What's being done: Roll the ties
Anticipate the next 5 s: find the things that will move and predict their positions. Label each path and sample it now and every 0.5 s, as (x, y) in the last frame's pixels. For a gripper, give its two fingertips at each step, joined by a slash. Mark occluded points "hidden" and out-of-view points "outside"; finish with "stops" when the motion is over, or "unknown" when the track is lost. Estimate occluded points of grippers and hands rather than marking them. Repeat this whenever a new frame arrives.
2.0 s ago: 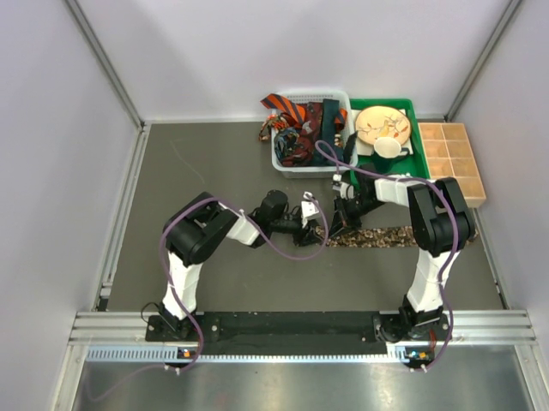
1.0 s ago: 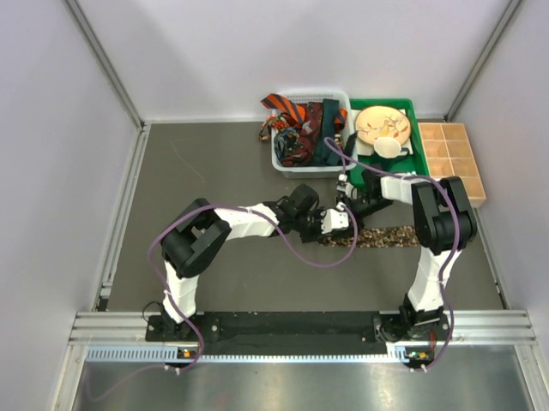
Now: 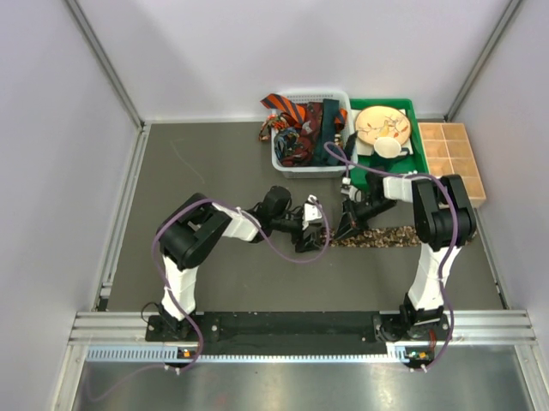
robot's left gripper: (322, 226)/(323, 248) (331, 231)/(331, 245) (328, 233)/(328, 242) (326, 233)/(327, 241) (326, 232)/(328, 241) (327, 233)/(328, 241) (327, 233)/(328, 241) (323, 227)/(326, 246) (324, 225)/(326, 250) (343, 225)/(345, 246) (341, 232)/(341, 240)
robot's right gripper: (335, 240)/(335, 240) (335, 240)/(335, 240) (335, 236)/(339, 238) (343, 232)/(346, 232) (340, 236)/(345, 237) (330, 233)/(335, 235) (333, 235)/(333, 235) (340, 235)/(340, 235) (347, 237)/(347, 237) stops

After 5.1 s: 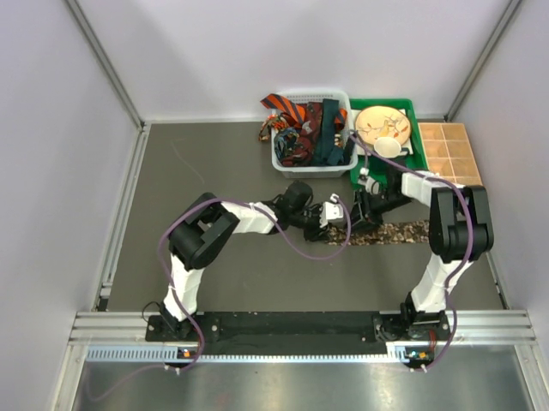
brown floral patterned tie: (389, 232) (384, 231) (384, 231) (384, 231) (384, 231) (383, 231) (374, 230) (366, 230) stops
robot's left gripper: (331, 231)/(331, 239) (327, 231)/(328, 238) (327, 230)/(328, 239) (319, 221)/(322, 242) (337, 224)/(339, 245) (335, 231)/(336, 238) (315, 233)/(316, 241) (311, 233)/(312, 241) stops
robot's right gripper: (344, 230)/(349, 233) (332, 225)/(338, 229) (331, 231)/(331, 231) (335, 232)/(335, 232) (340, 233)/(340, 233) (341, 233)/(342, 234) (326, 226)/(333, 229) (315, 228)/(319, 231) (315, 232)/(319, 234) (320, 232)/(325, 235) (317, 235)/(321, 237)

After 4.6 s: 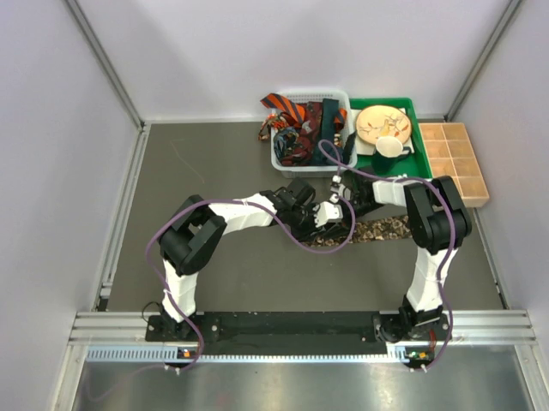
robot's left gripper: (311, 233)/(312, 241) (311, 233)/(312, 241) (304, 229)/(307, 247) (320, 227)/(321, 247) (320, 231)/(321, 239) (314, 230)/(315, 238) (313, 229)/(316, 244) (317, 220)/(319, 241) (329, 227)/(330, 238) (321, 230)/(321, 236) (319, 230)/(319, 236)
robot's right gripper: (318, 236)/(323, 239) (318, 235)/(320, 236) (324, 237)/(324, 237) (327, 237)/(327, 237) (327, 234)/(331, 235) (322, 228)/(327, 231) (325, 233)/(325, 233) (331, 233)/(331, 233) (332, 233)/(332, 233) (333, 229)/(339, 231) (323, 226)/(328, 230)

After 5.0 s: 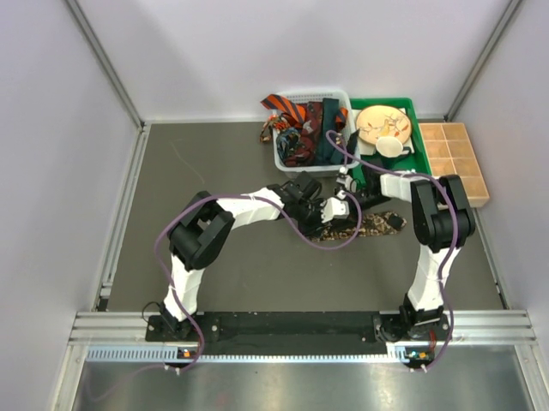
brown floral patterned tie: (359, 227) (359, 226) (358, 225) (359, 225) (358, 226) (355, 229) (346, 233) (341, 233) stops
robot's left gripper: (319, 230)/(319, 236) (317, 225)/(319, 248) (308, 217)/(314, 241) (319, 218)/(324, 243) (328, 223)/(331, 237) (319, 230)/(320, 238) (308, 233)/(309, 241) (301, 232)/(303, 241) stops
robot's right gripper: (322, 227)/(328, 230) (328, 230)/(328, 230) (331, 231)/(331, 231) (332, 231)/(332, 231) (332, 231)/(332, 231) (338, 227)/(341, 228) (341, 226)/(342, 227) (344, 225)/(344, 225) (344, 226)/(344, 226) (336, 226)/(341, 228) (311, 228)/(316, 232)

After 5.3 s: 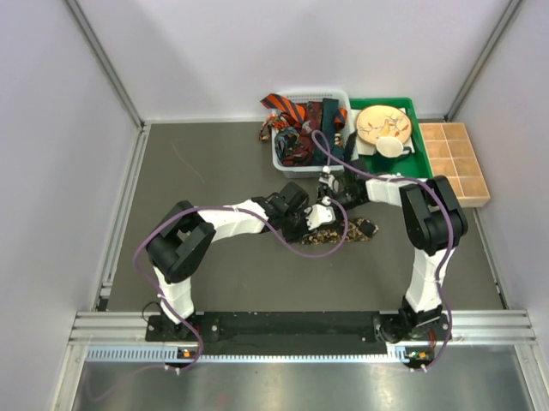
robot's left gripper: (301, 231)/(303, 240) (301, 232)/(303, 240) (301, 228)/(305, 244) (301, 227)/(306, 246) (315, 223)/(319, 241) (321, 227)/(323, 238) (321, 228)/(323, 238) (321, 228)/(322, 239) (319, 229)/(321, 239) (318, 226)/(319, 244) (319, 223)/(321, 244)
robot's right gripper: (305, 226)/(310, 230) (306, 232)/(306, 232) (310, 232)/(310, 232) (316, 233)/(316, 233) (321, 233)/(321, 233) (322, 233)/(322, 233) (325, 233)/(326, 233) (328, 221)/(333, 224) (320, 230)/(322, 231) (324, 231)/(324, 231) (329, 233)/(329, 233)

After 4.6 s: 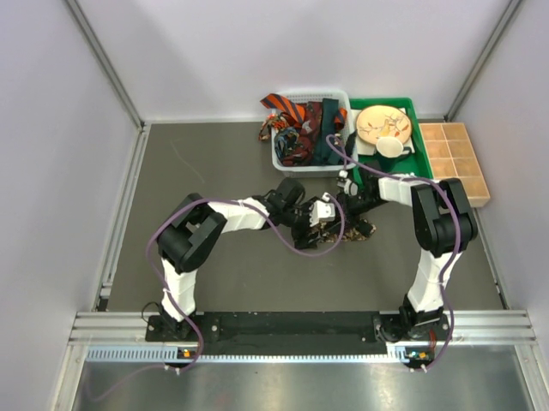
robot's left gripper: (317, 225)/(318, 247) (324, 221)/(326, 241) (326, 226)/(327, 237) (320, 226)/(322, 237) (319, 227)/(321, 237) (318, 225)/(321, 244) (324, 223)/(327, 241) (335, 222)/(338, 238) (340, 222)/(343, 234) (338, 223)/(339, 235) (334, 224)/(335, 236)
robot's right gripper: (326, 232)/(326, 232) (331, 234)/(331, 234) (332, 233)/(333, 233) (334, 227)/(339, 230) (320, 225)/(325, 227) (325, 226)/(325, 226) (334, 227)/(334, 227) (342, 226)/(342, 226) (344, 226)/(344, 226) (349, 224)/(353, 225) (353, 218)/(369, 226)

